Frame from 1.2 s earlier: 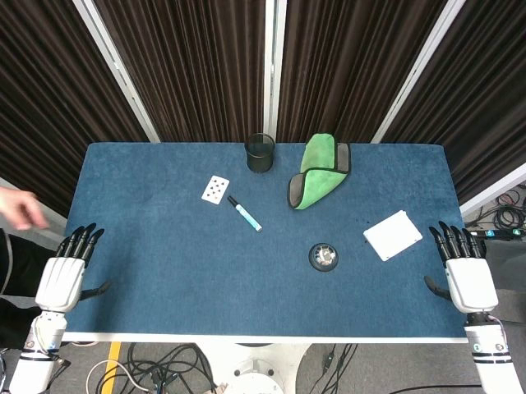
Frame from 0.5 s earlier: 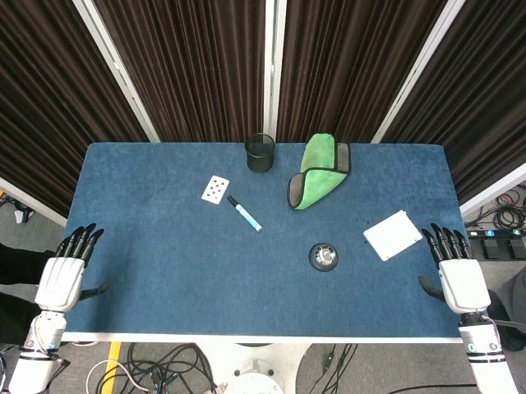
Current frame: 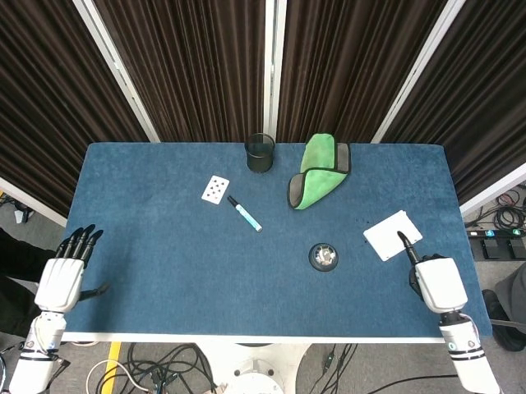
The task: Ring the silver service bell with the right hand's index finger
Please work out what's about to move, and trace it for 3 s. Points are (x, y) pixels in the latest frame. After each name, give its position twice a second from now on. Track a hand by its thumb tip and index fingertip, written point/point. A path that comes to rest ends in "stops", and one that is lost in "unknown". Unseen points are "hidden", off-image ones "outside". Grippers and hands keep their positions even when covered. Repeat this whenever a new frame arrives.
left robot hand: (108, 285)/(102, 231) (101, 284)/(93, 230) (96, 284)/(87, 230) (93, 285)/(85, 231) stops
right robot hand: (416, 271)/(399, 232) (374, 275)/(354, 244) (354, 277)/(332, 250) (348, 277)/(328, 251) stops

